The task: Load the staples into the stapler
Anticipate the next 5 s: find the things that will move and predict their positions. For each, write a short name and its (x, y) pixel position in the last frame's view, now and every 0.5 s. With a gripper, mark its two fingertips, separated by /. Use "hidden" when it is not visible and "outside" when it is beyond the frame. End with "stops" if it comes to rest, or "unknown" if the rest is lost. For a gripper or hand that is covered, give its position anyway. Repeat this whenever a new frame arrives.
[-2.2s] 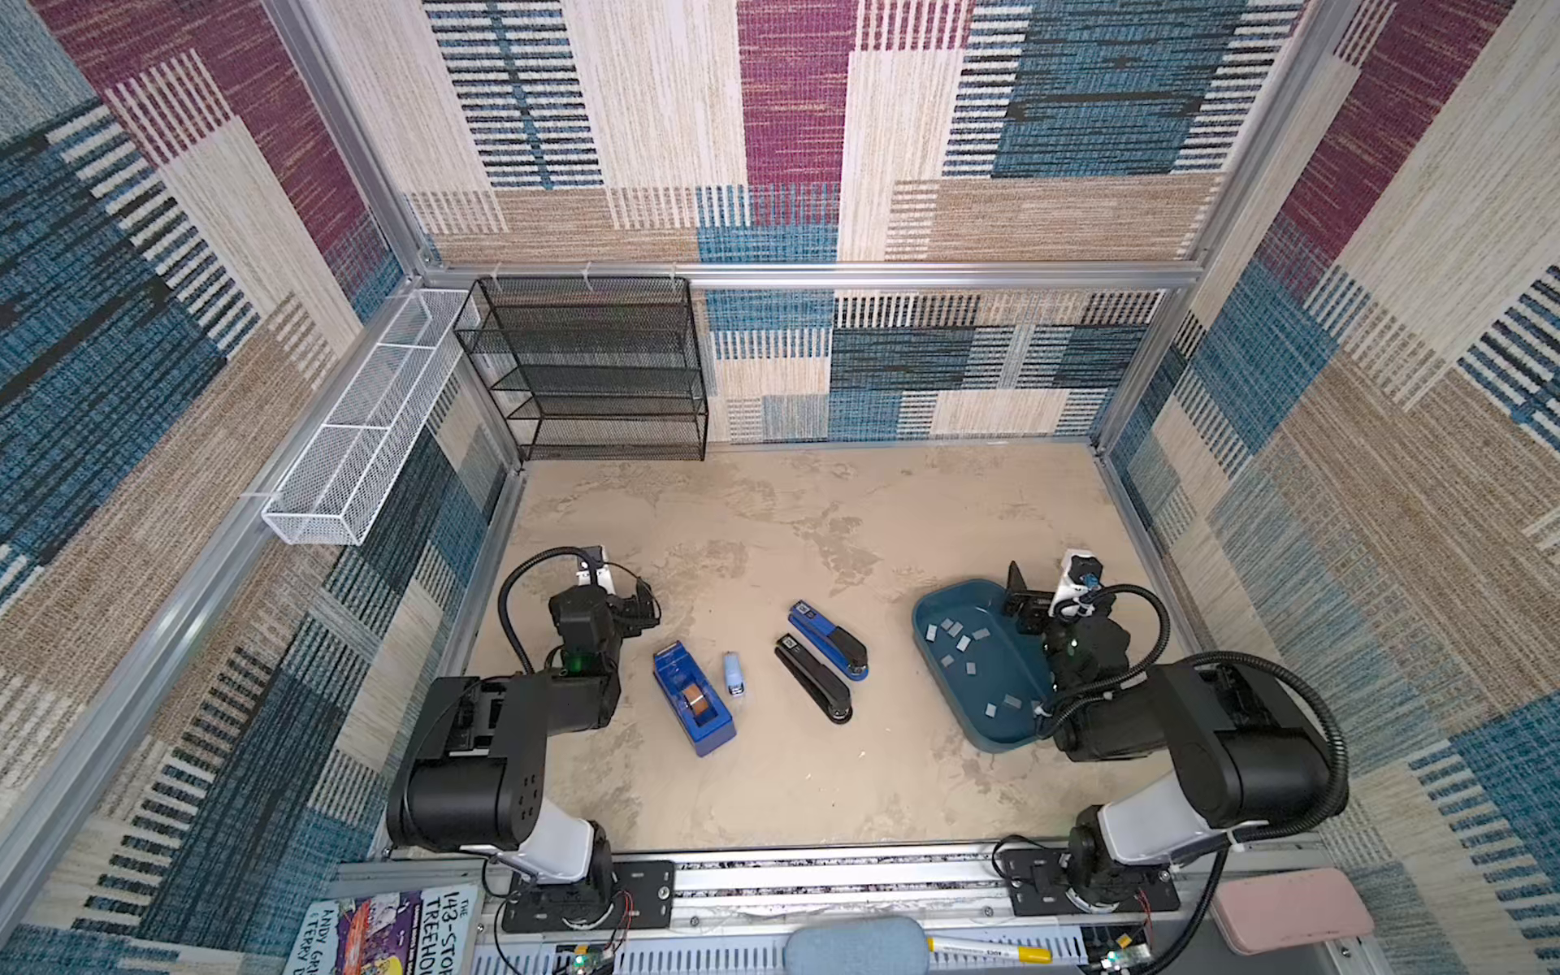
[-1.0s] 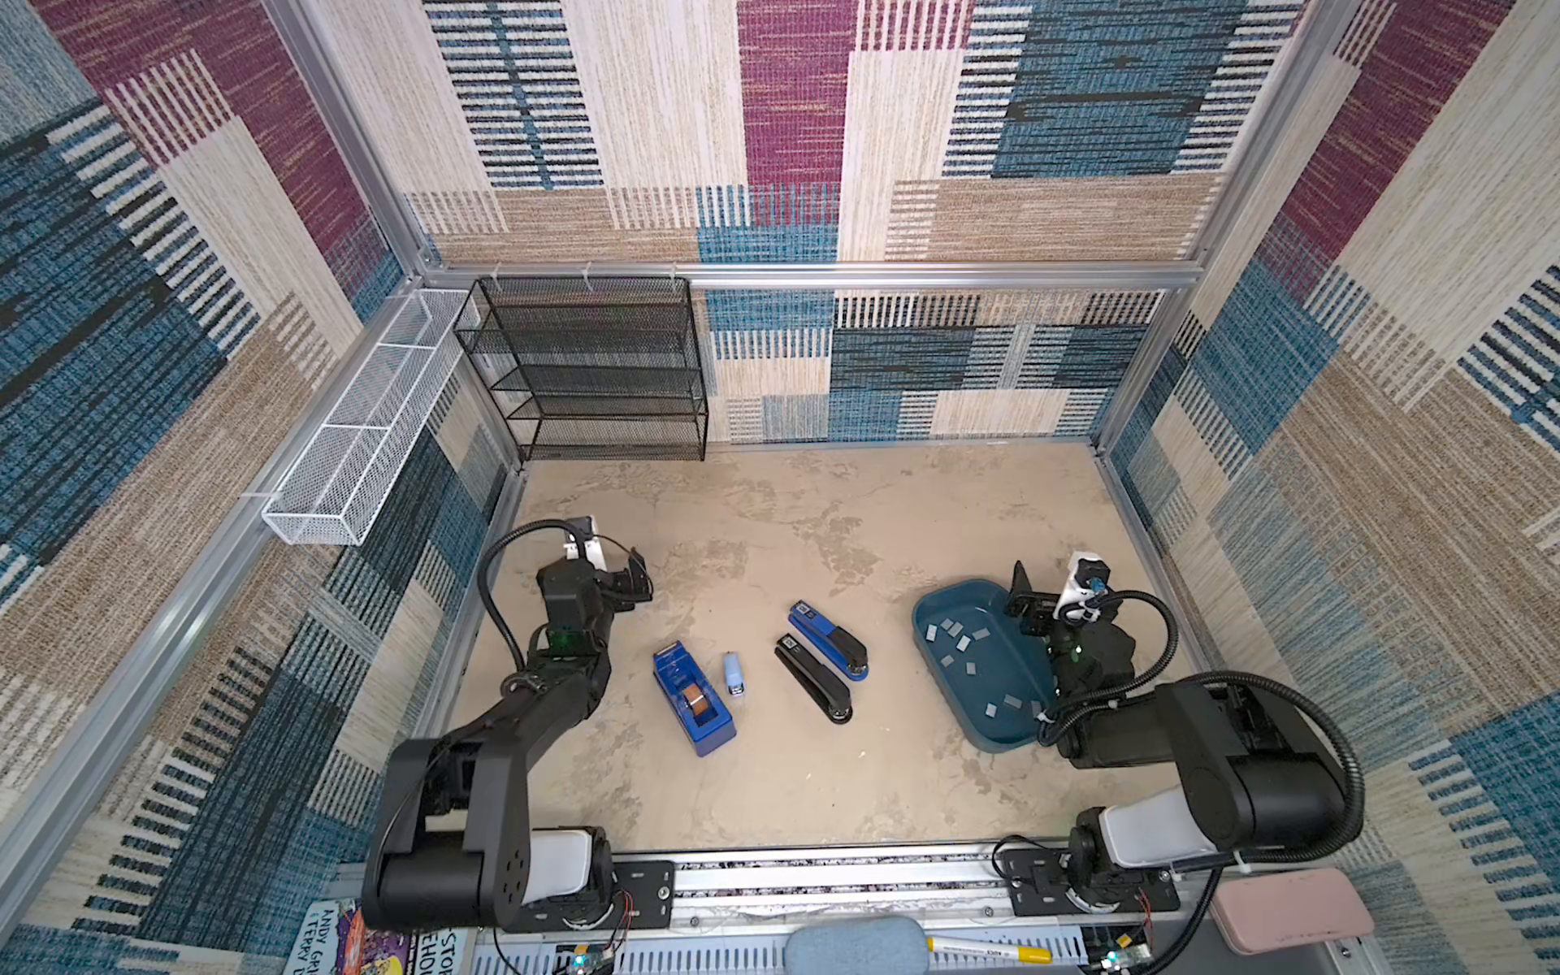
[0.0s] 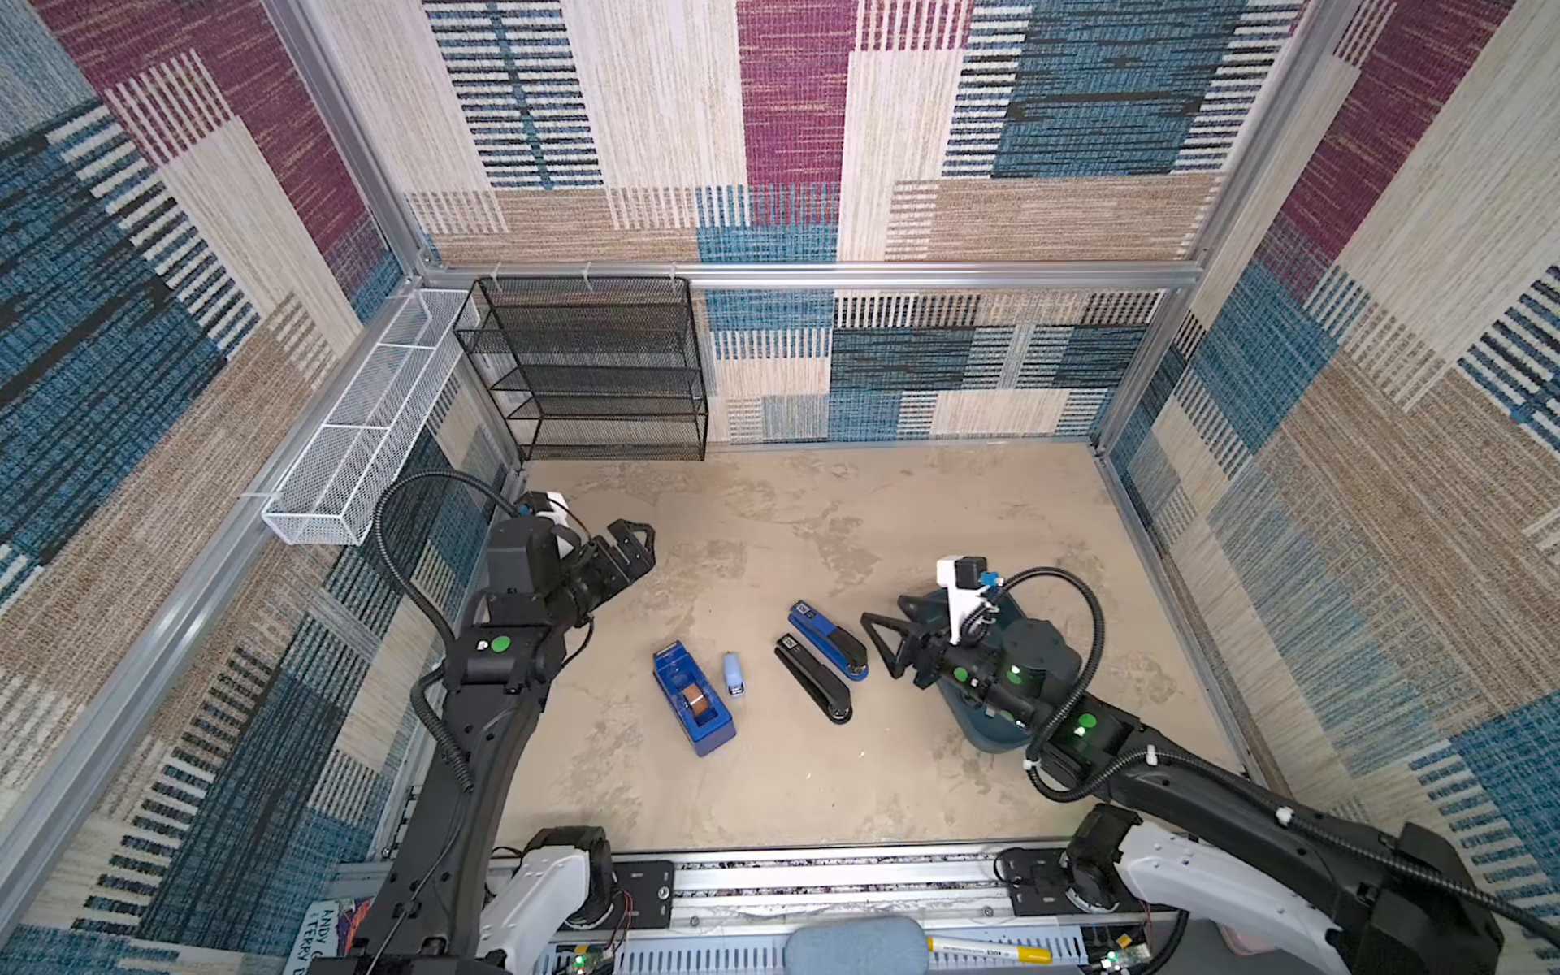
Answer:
small light blue stapler: (734, 670) (734, 670) (734, 670) (734, 670) hidden hidden (775, 697) (777, 699) (787, 695) (803, 696) (823, 704)
robot's left gripper: (599, 563)/(648, 528) (612, 523)/(654, 498) (628, 542)/(670, 522) (635, 541)/(675, 522) (634, 540)/(675, 521) (631, 538)/(672, 520) (633, 539)/(675, 520) (683, 519)/(729, 528) (766, 606)/(772, 663) (792, 669)/(778, 716) (795, 696)/(777, 732)
robot's right gripper: (861, 618)/(895, 602) (743, 649)/(766, 636) (720, 676)/(737, 666) (743, 693)/(760, 684) (715, 659)/(734, 649) (739, 668)/(749, 664) (759, 693)/(787, 678) (786, 716)/(809, 699) (797, 711)/(820, 693) (808, 698)/(831, 685) (820, 703)/(844, 691)

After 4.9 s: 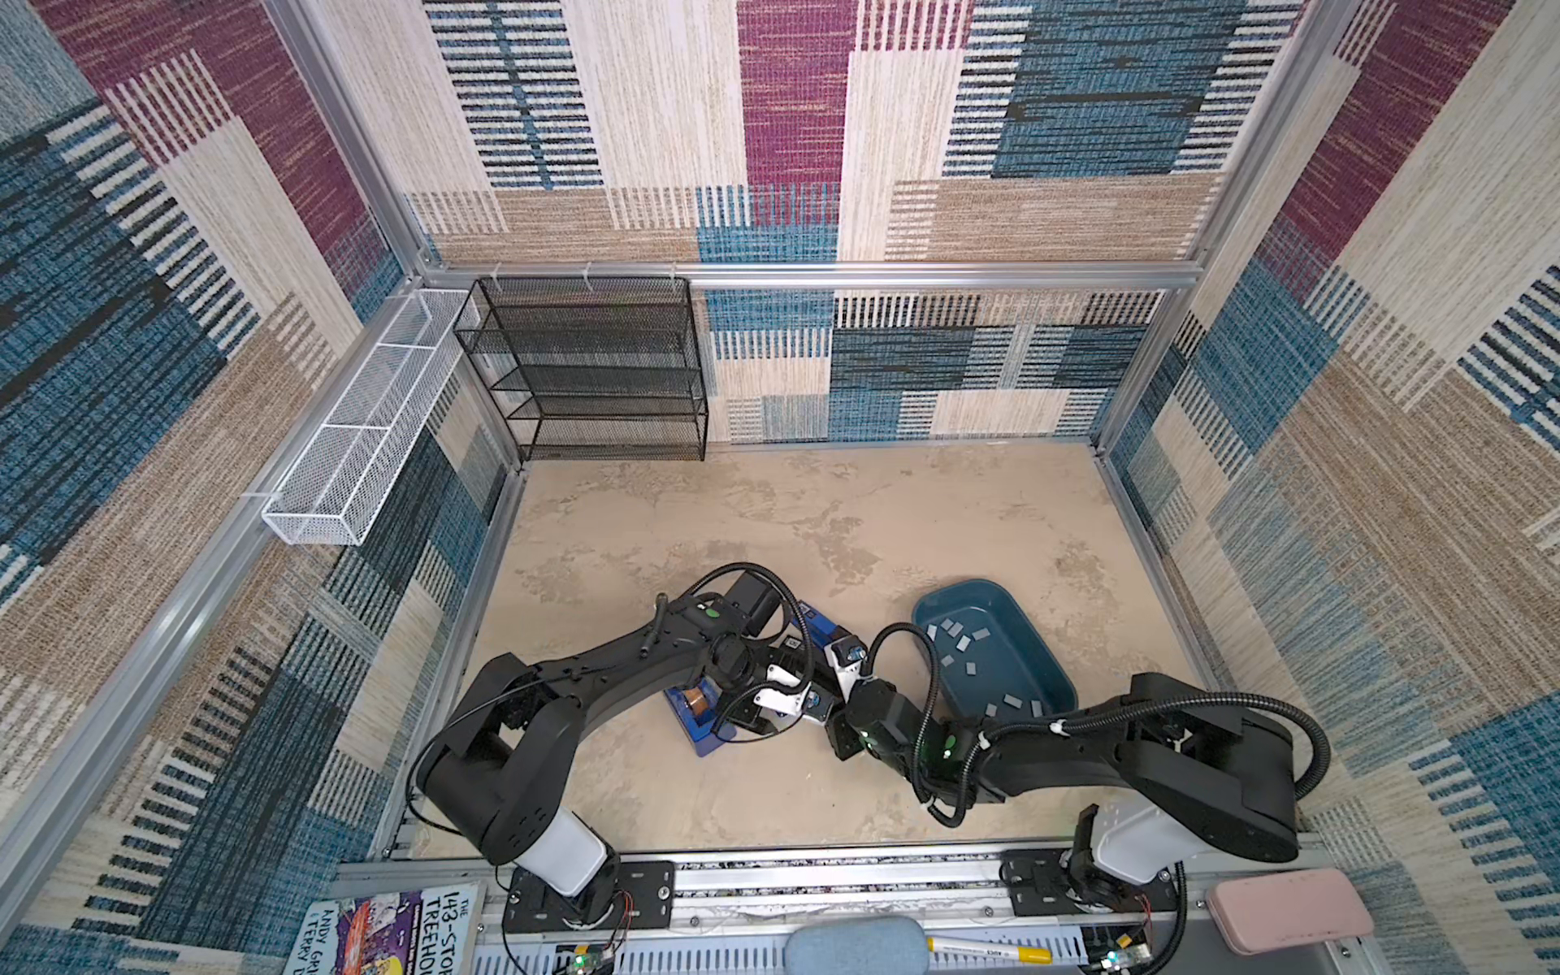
small light blue stapler: (819, 704) (826, 703) (828, 701) (831, 700) hidden hidden hidden hidden (831, 647) stops
robot's left gripper: (792, 692)/(774, 731) (788, 692)/(773, 723) (785, 687)/(772, 716) (788, 691)/(777, 715) (792, 687)/(786, 702) (821, 640)/(817, 659) (833, 640)/(830, 660) (830, 637)/(826, 658) (822, 627)/(819, 647) (805, 618)/(803, 638) (793, 618)/(791, 636)
robot's right gripper: (815, 698)/(839, 686) (828, 707)/(853, 694) (825, 704)/(851, 691) (827, 704)/(853, 692) (828, 701)/(855, 690) (851, 653)/(874, 647) (835, 654)/(850, 647) (830, 649)/(831, 648) (840, 639)/(841, 638) (849, 641)/(850, 640) (856, 645)/(858, 645)

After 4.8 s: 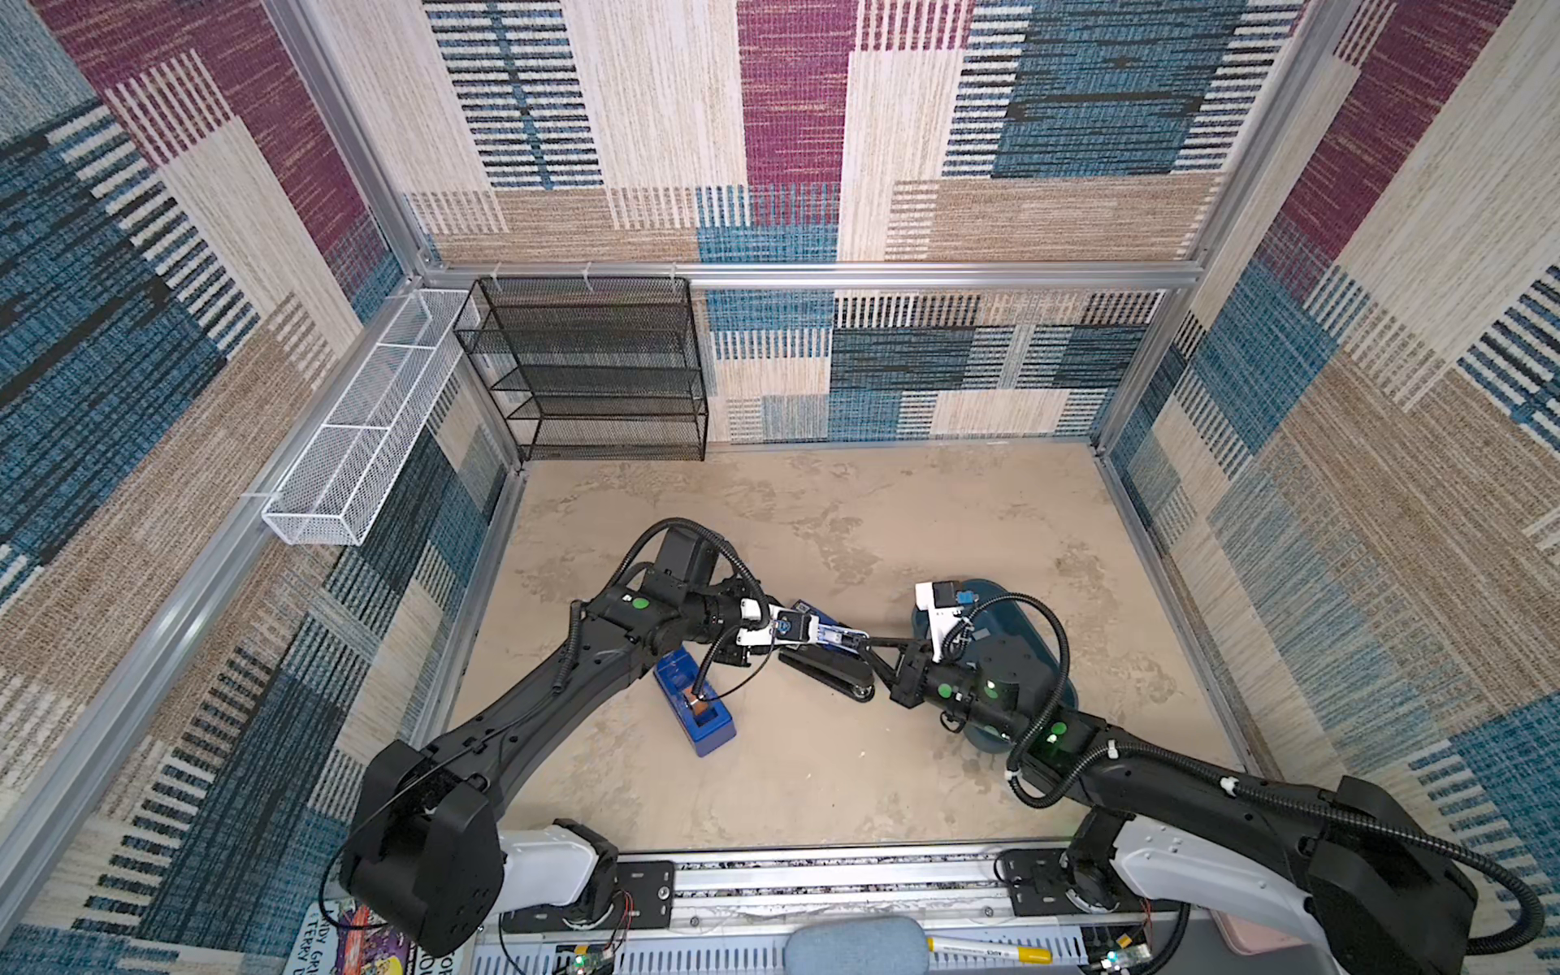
robot's left gripper: (794, 618)/(792, 637) (793, 612)/(791, 639) (793, 614)/(789, 660) (826, 624)/(820, 669) (826, 638)/(817, 677) (827, 626)/(818, 668) (829, 638)/(821, 673) (824, 655)/(818, 674) (820, 691)/(812, 708) (827, 737)/(816, 752) (831, 722)/(809, 751)
robot's right gripper: (856, 644)/(858, 644) (855, 644)/(857, 644) (860, 639)/(861, 639) (845, 641)/(847, 641) (844, 647)/(846, 647) (839, 651)/(841, 651) (826, 664)/(827, 664) (823, 665)/(837, 667) (867, 637)/(889, 641) (889, 624)/(917, 628) (896, 626)/(925, 631)

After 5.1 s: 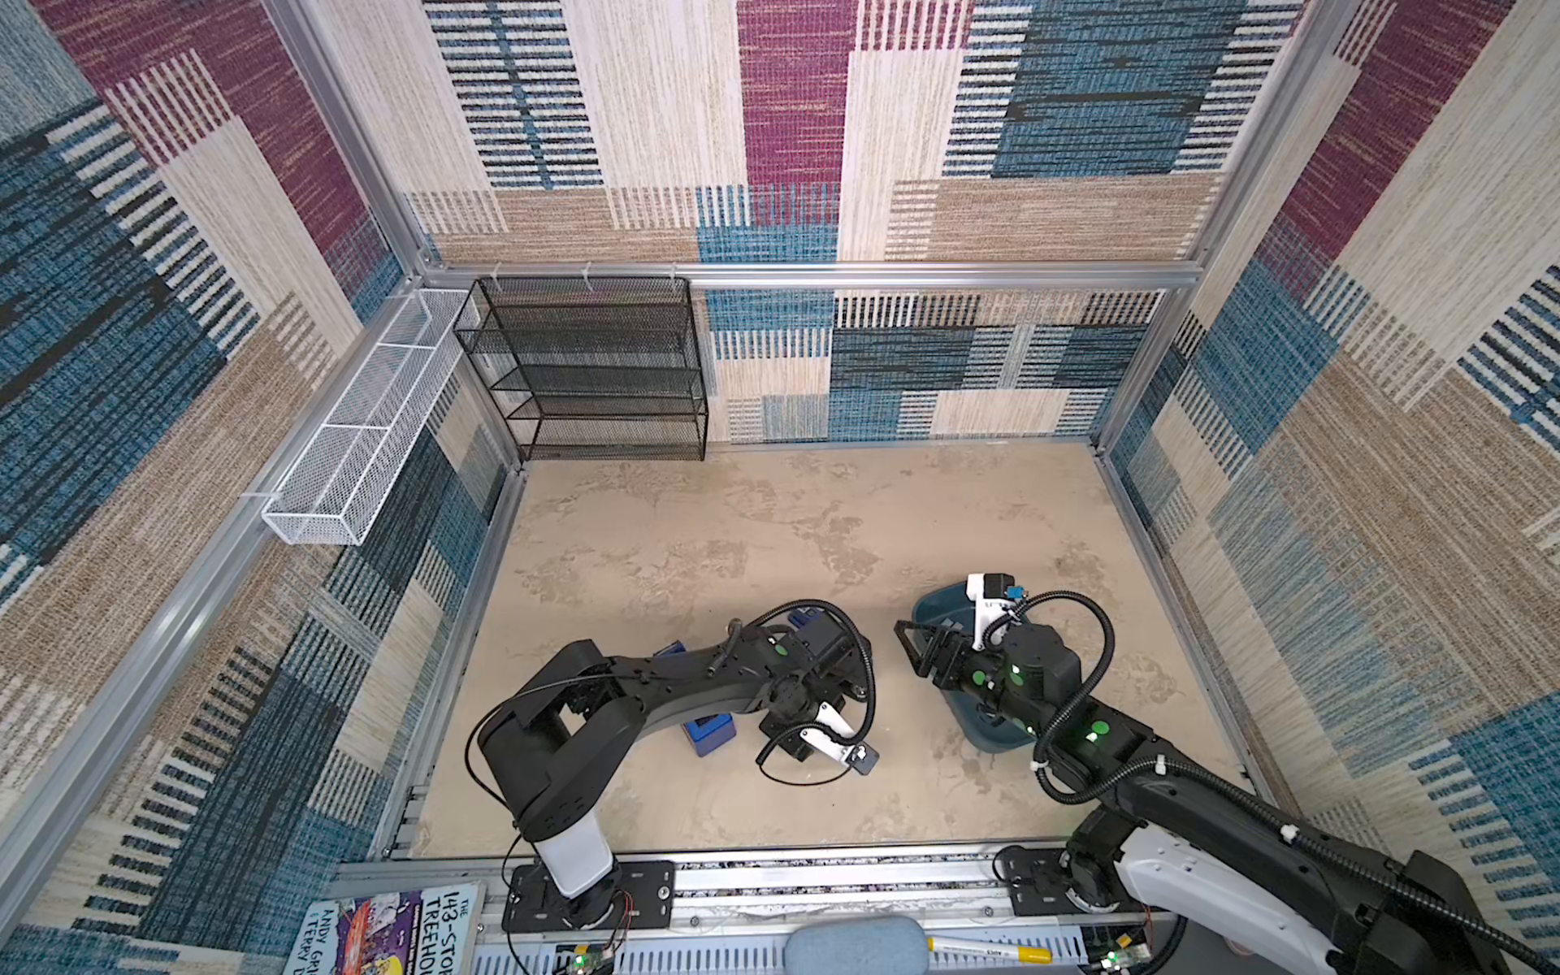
small light blue stapler: hidden hidden hidden (797, 719) (795, 719) (798, 712) (802, 703) (807, 695) (815, 702) (824, 710) (834, 717)
robot's left gripper: (831, 721)/(809, 751) (826, 722)/(808, 746) (823, 720)/(804, 746) (816, 665)/(803, 695) (767, 559)/(779, 599) (740, 544)/(765, 582) (740, 545)/(765, 583) (738, 544)/(763, 582) (738, 543)/(763, 582) (739, 544)/(763, 582) (755, 556)/(774, 593)
robot's right gripper: (898, 624)/(926, 629) (903, 605)/(931, 609) (900, 617)/(928, 620) (843, 705)/(875, 682) (817, 740)/(847, 711) (803, 739)/(828, 717) (796, 730)/(807, 720) (817, 726)/(826, 717) (851, 744)/(857, 724) (830, 774)/(848, 735) (832, 714)/(872, 687)

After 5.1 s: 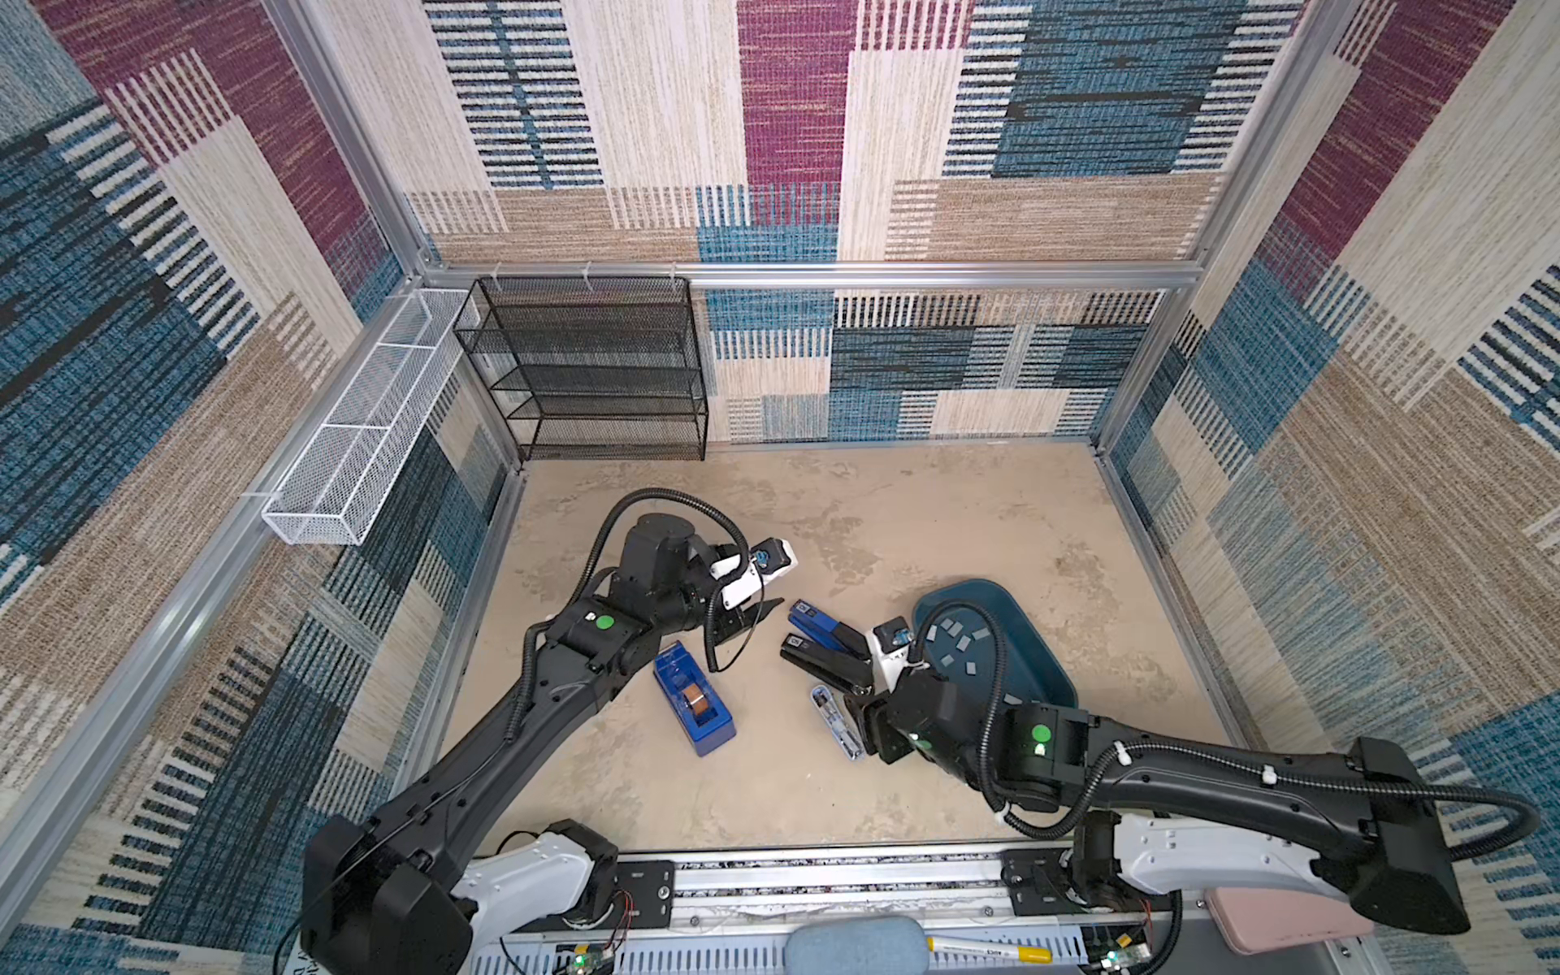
robot's left gripper: (765, 564)/(781, 601) (827, 623)/(820, 664) (853, 637)/(845, 674) (847, 644)/(841, 675) (855, 638)/(850, 670) (860, 647)/(857, 675) (861, 648)/(859, 674) (855, 655)/(853, 681) (857, 661)/(854, 686) stops
robot's right gripper: (847, 698)/(888, 677) (893, 629)/(928, 626) (920, 607)/(955, 608) (925, 622)/(958, 619) (922, 628)/(954, 624) stops

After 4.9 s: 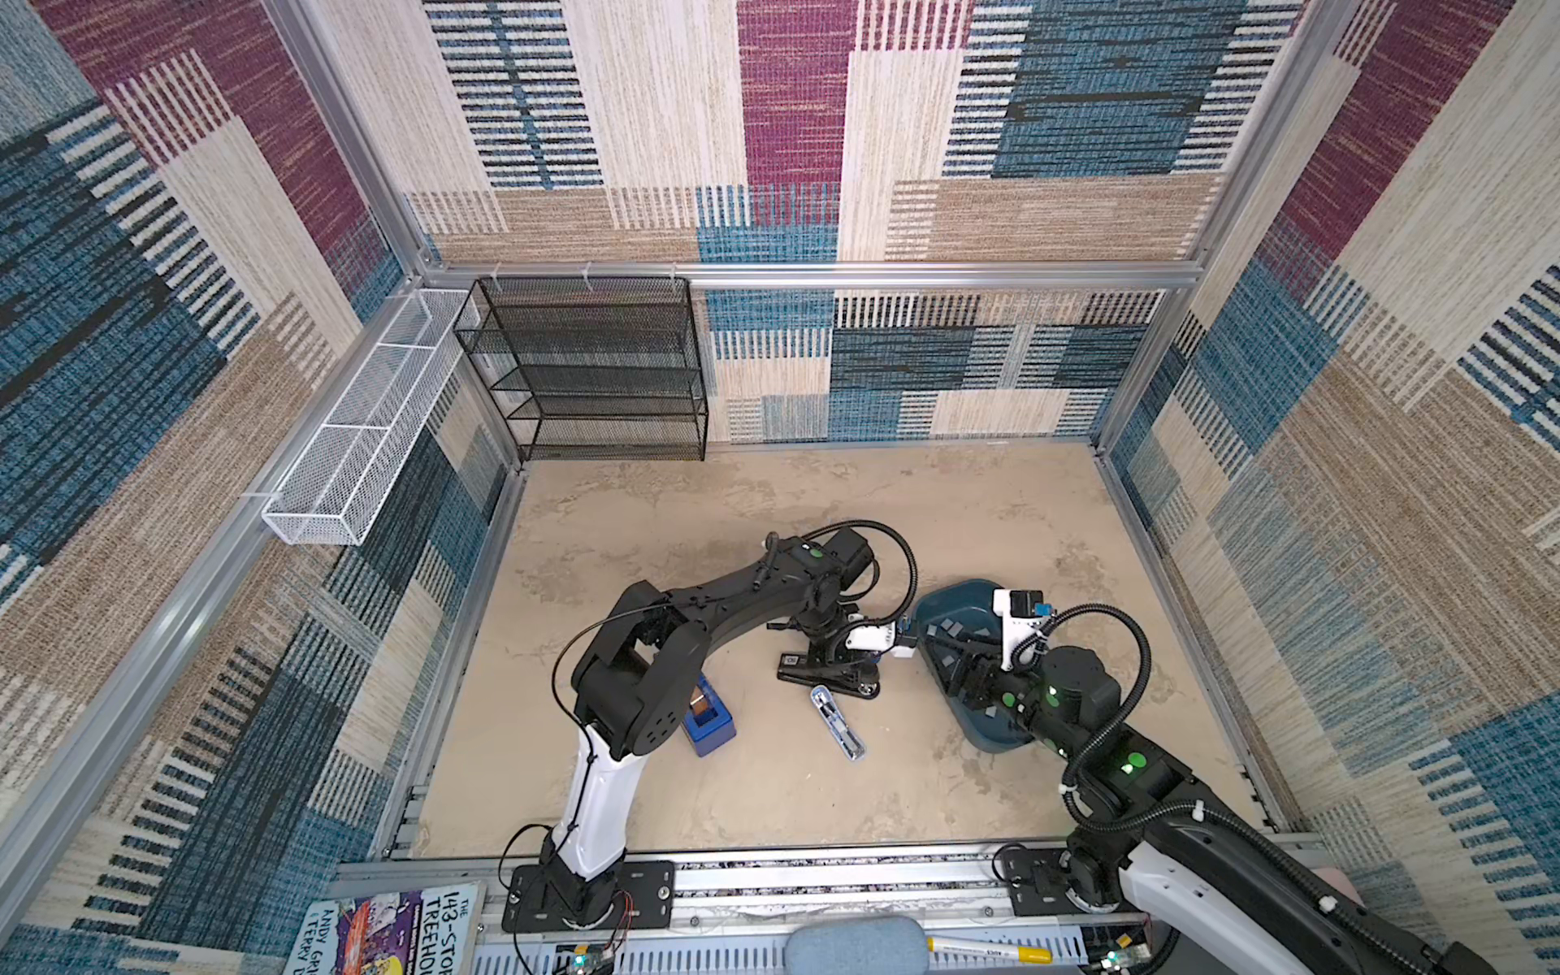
black stapler: (829, 673) (834, 651) (838, 646) (843, 648) (845, 650) (845, 649) (843, 642) stops
robot's left gripper: (859, 668)/(857, 685) (861, 640)/(860, 657) (864, 634)/(862, 653) (870, 636)/(867, 656) (872, 633)/(868, 653) (867, 626)/(863, 647) stops
robot's right gripper: (925, 640)/(956, 636) (922, 634)/(950, 630) (902, 647)/(920, 640) (896, 650)/(912, 641) (895, 660)/(908, 654) (905, 653)/(922, 643) (909, 633)/(927, 619) (868, 662)/(882, 639) (860, 659)/(874, 635) (863, 658)/(881, 633) (864, 656)/(890, 619)

